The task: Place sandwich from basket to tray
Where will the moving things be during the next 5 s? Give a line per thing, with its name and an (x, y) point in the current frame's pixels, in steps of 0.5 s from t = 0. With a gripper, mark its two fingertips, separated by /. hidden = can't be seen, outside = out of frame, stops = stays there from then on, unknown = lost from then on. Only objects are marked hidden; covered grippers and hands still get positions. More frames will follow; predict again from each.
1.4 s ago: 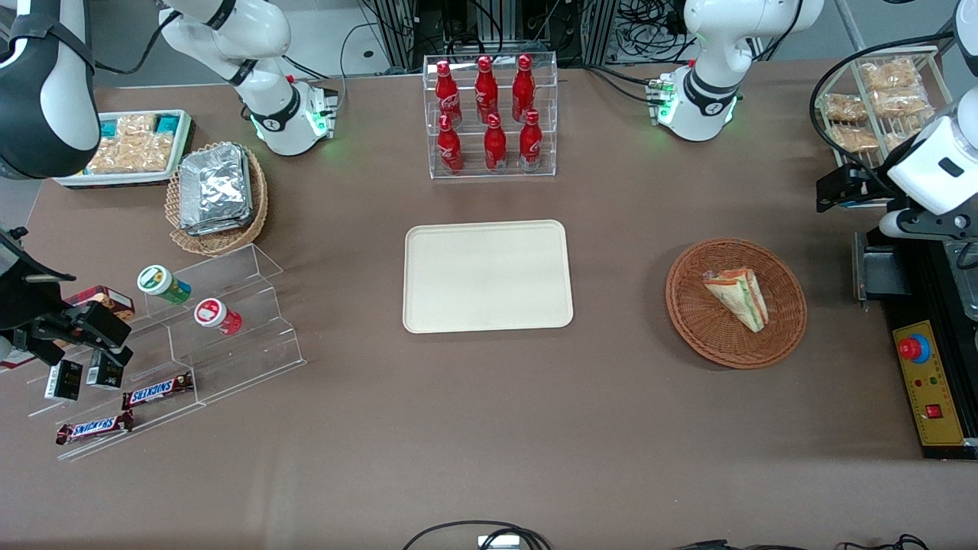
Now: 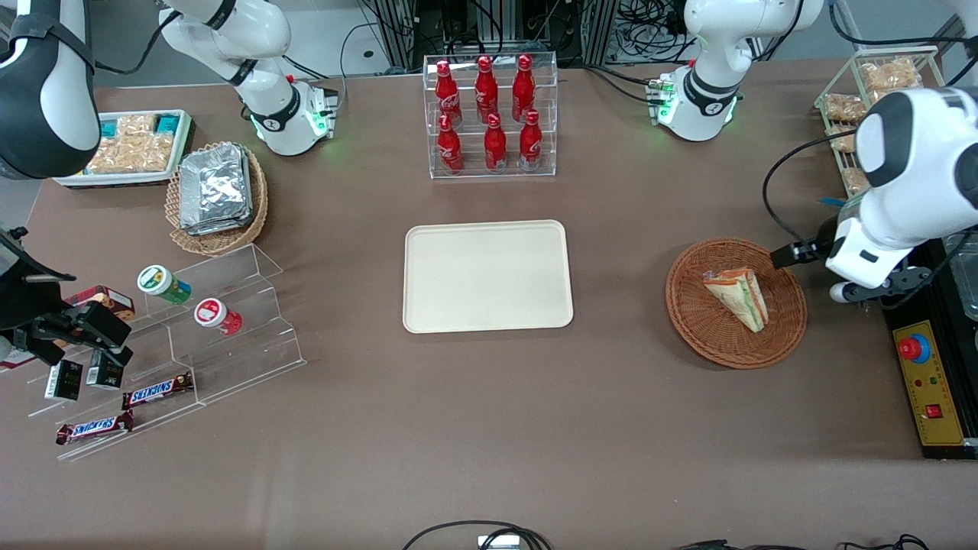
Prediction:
wrapped triangular sandwich: (740, 296) (740, 296) (740, 296) (740, 296) (740, 296) (742, 296) (754, 294) (723, 295) (665, 291) (609, 286) (561, 279)
gripper: (776, 264)/(825, 252) (752, 282)/(790, 260) (740, 289)/(773, 264) (732, 301)/(761, 274) (722, 299)/(749, 274) (731, 294)/(742, 284) (748, 286)/(754, 281) (716, 284)/(724, 279) (659, 275)/(669, 272) (605, 268)/(614, 267) (554, 261)/(563, 262)

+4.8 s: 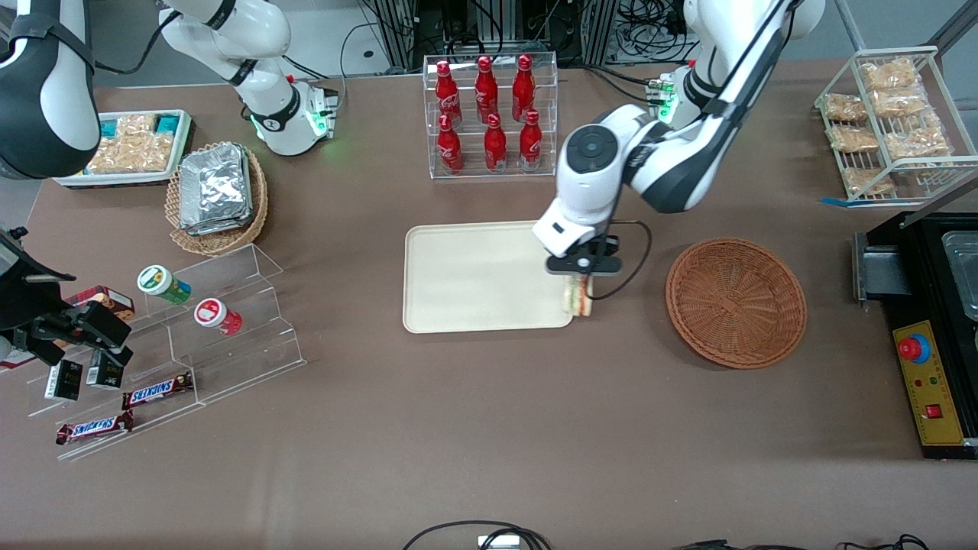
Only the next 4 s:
wrapped triangular sandwich: (578, 283) (538, 273) stops
gripper: (572, 264)/(581, 264) (538, 258)/(547, 259) (533, 259)/(542, 259) (525, 256)/(544, 257) (513, 267)/(552, 266) (549, 302)/(592, 291) (619, 318)/(664, 297) (686, 296)/(736, 277) (776, 245)/(834, 234)

